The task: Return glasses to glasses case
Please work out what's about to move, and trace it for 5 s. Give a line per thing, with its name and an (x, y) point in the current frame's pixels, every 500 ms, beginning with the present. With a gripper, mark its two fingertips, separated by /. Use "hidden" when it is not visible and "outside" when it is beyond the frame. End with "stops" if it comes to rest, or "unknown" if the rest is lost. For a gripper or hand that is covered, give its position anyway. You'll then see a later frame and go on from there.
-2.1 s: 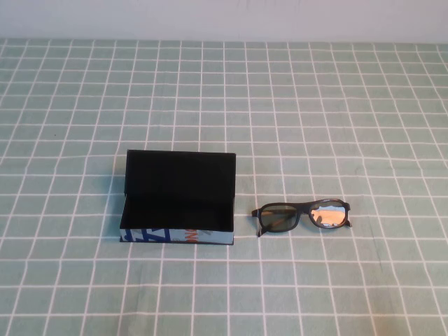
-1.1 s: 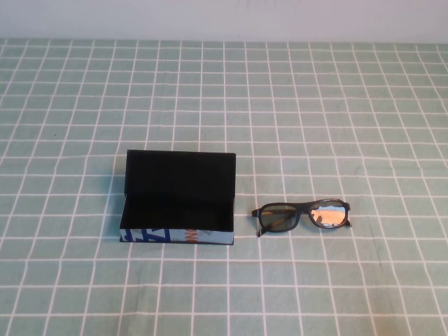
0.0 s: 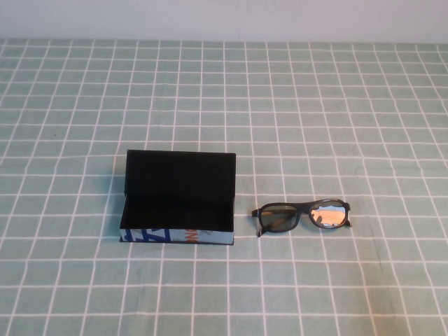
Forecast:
black sunglasses: (302, 216) (302, 216) (302, 216) (302, 216) (302, 216) (302, 216) (302, 216) (302, 217) (303, 218) (306, 207) (261, 145)
robot's left gripper: outside outside outside outside outside outside (46, 175)/(46, 175) (71, 166)/(72, 166) (73, 171)/(73, 171) (74, 174)/(74, 174) (74, 176)/(74, 176)
robot's right gripper: outside outside outside outside outside (444, 129)/(444, 129) (338, 176)/(339, 175) (307, 200)/(313, 181) (303, 213)/(306, 195) (298, 211)/(299, 207) (253, 148)/(255, 145)

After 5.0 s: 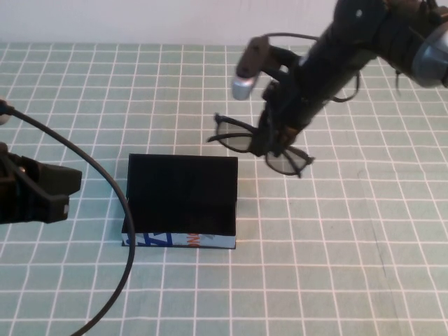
black sunglasses: (261, 145) (230, 173) (199, 201) (180, 220) (182, 224) (182, 224) (181, 222) (181, 217) hidden hidden hidden
black and blue glasses case: (181, 201) (180, 200) (180, 199) (180, 200) (181, 204) (181, 205) (181, 202) (180, 199) (178, 208) (176, 216) (178, 219)
robot's left gripper: (74, 176)/(74, 176) (74, 177)/(74, 177) (75, 180)/(75, 180) (76, 181)/(76, 181) (96, 217)/(96, 217) (166, 237)/(166, 237) (174, 236)/(174, 236) (171, 233)/(171, 233) (171, 233)/(171, 233) (171, 233)/(171, 233) (173, 195)/(173, 195)
robot's right gripper: (253, 148)/(255, 145) (181, 198)/(181, 193) (177, 213)/(178, 208) (176, 214)/(177, 203) (184, 137)/(184, 137) (239, 95)/(239, 95) (229, 141)/(229, 141) (215, 155)/(215, 155) (183, 171)/(183, 171) (155, 196)/(155, 196) (160, 176)/(160, 176)

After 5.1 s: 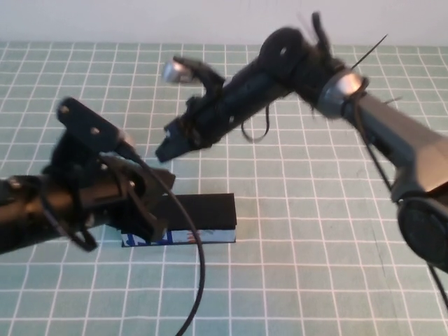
robot's left gripper: (169, 179)/(169, 179) (117, 190)/(117, 190) outside outside outside outside outside outside outside outside outside
robot's right gripper: (161, 154)/(161, 154) (212, 45)/(212, 45) (196, 173)/(196, 173) (181, 212)/(181, 212) (225, 73)/(225, 73) outside outside outside stops

